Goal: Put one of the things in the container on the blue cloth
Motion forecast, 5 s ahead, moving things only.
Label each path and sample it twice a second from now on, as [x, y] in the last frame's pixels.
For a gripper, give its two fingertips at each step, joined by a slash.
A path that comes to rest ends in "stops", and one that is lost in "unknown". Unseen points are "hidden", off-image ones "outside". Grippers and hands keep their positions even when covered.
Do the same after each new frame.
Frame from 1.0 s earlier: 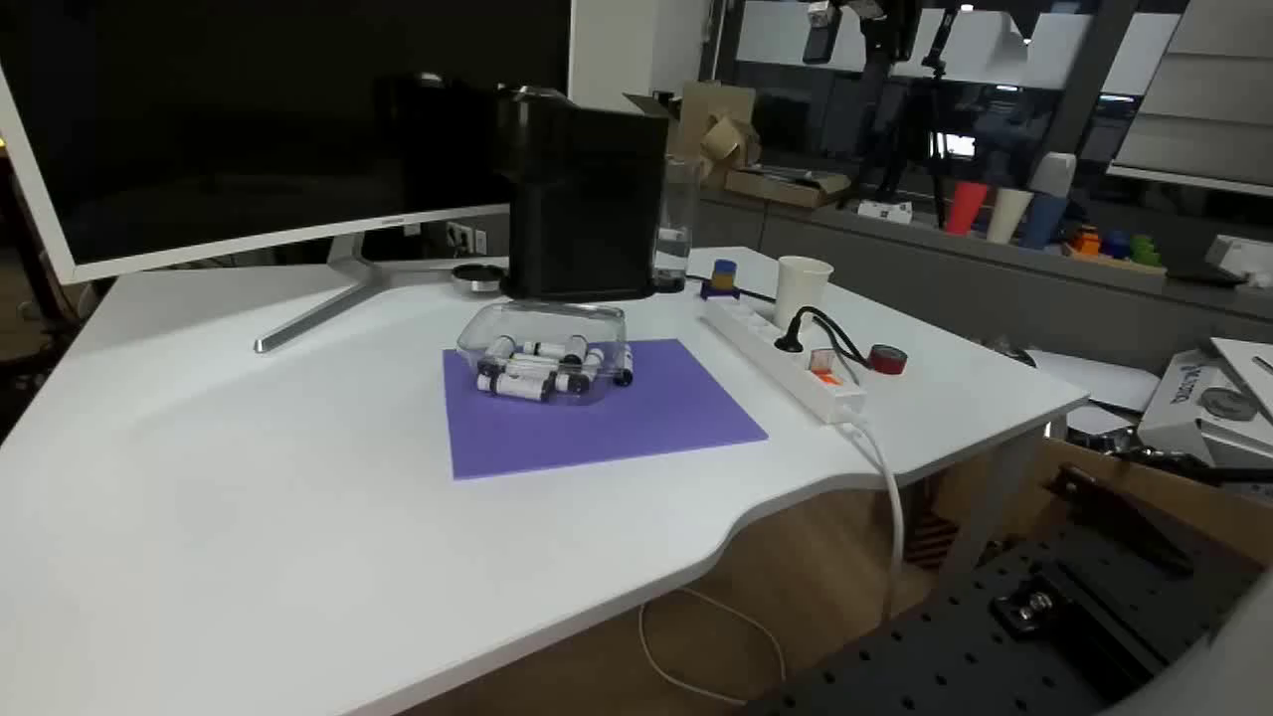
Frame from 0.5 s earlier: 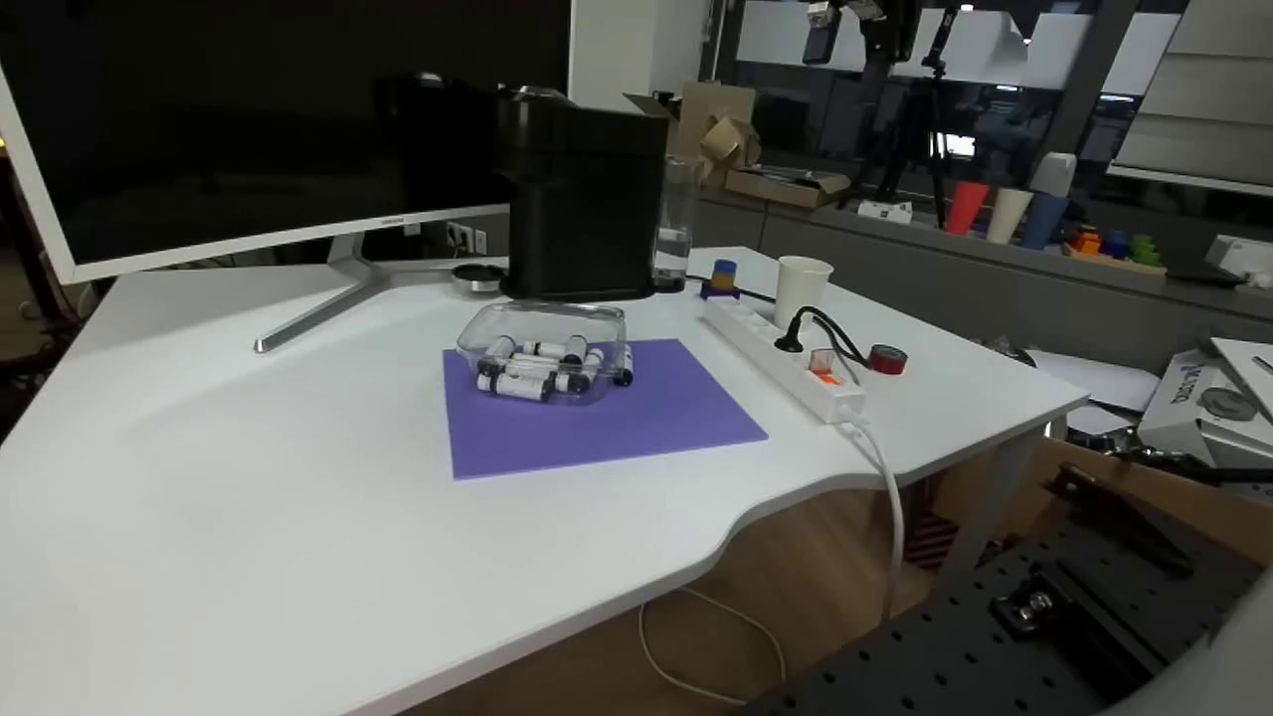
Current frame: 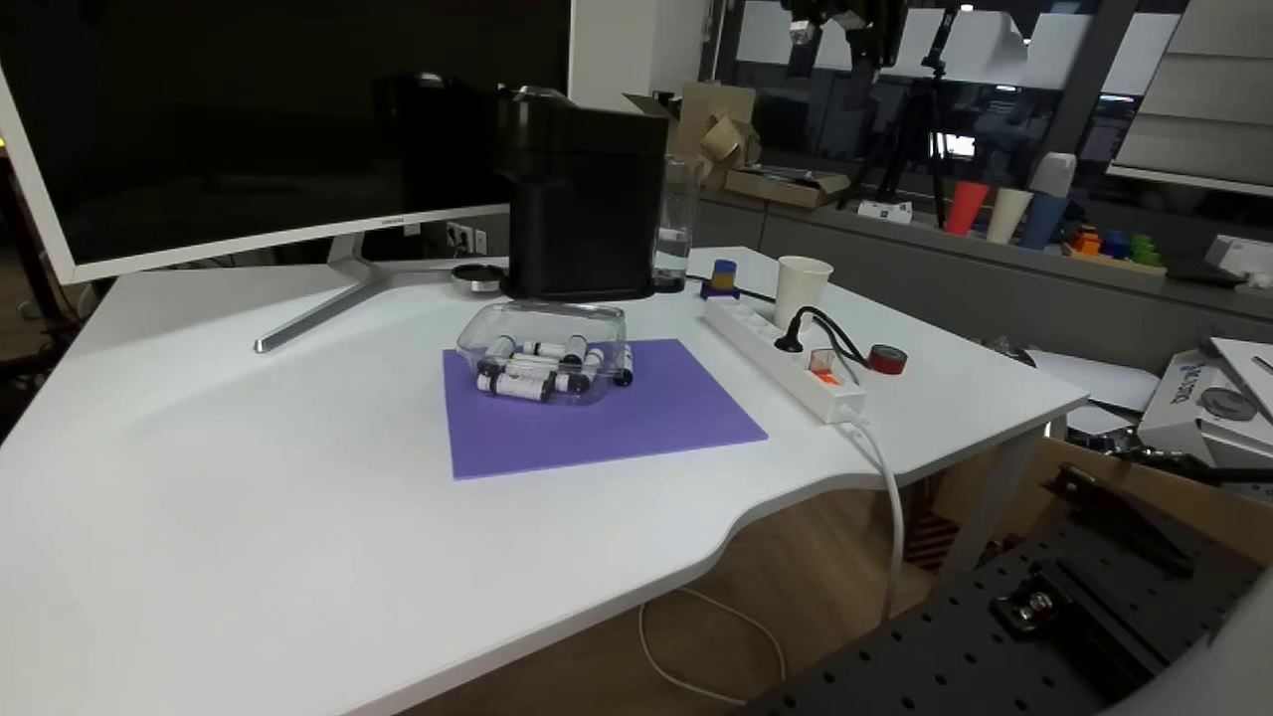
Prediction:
small white vial with dark cap: [573, 354] [573, 354] [573, 354] [573, 354] [573, 354] [573, 354] [573, 354] [571, 354] [577, 335] [584, 312] [666, 308]
gripper: [850, 108]/[801, 80] [758, 192]/[698, 190] [682, 265]/[612, 269] [680, 272]/[611, 277] [641, 306]/[578, 317] [612, 325]/[555, 340] [597, 331]/[543, 348] [589, 343]/[540, 359] [569, 347]/[547, 354] [578, 308]/[562, 312] [662, 281]/[645, 284]

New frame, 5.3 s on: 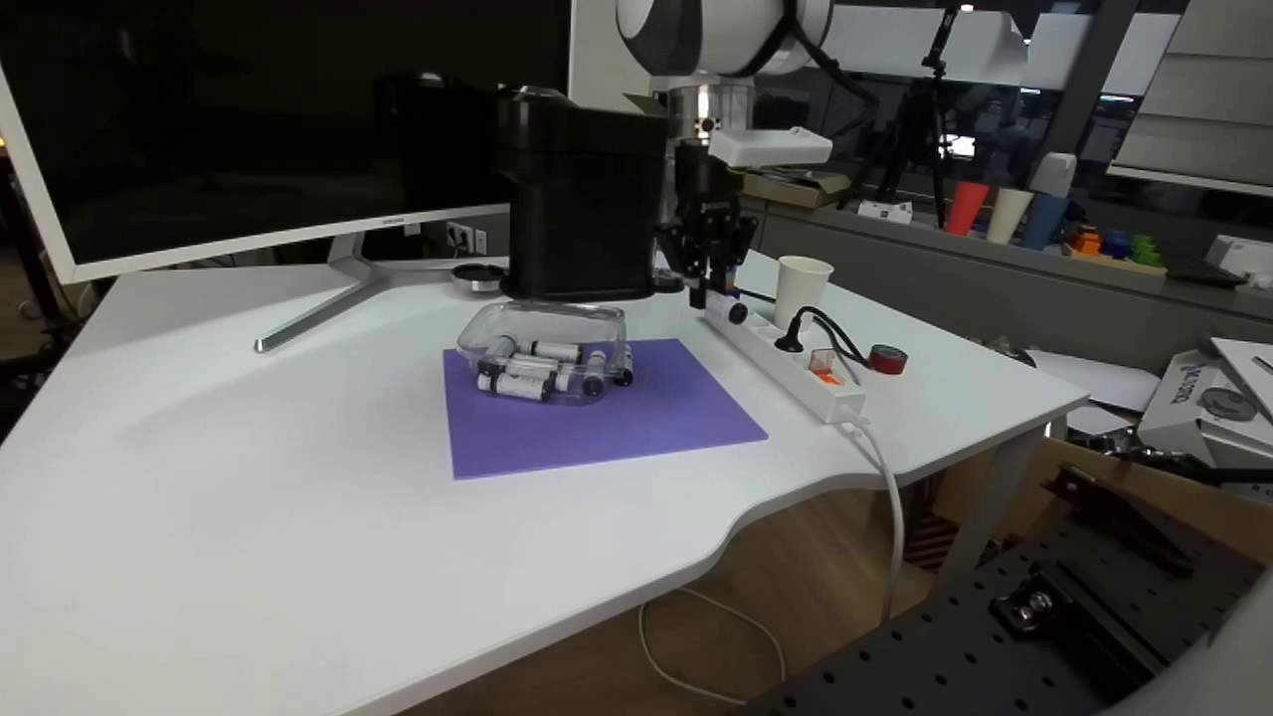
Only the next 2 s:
small white vial with dark cap: [724, 306] [735, 347] [718, 378] [707, 388] [704, 388]
gripper: [714, 302]/[699, 306] [731, 343]/[717, 349] [711, 370]/[696, 380] [713, 341]/[674, 362] [710, 284]/[662, 306]

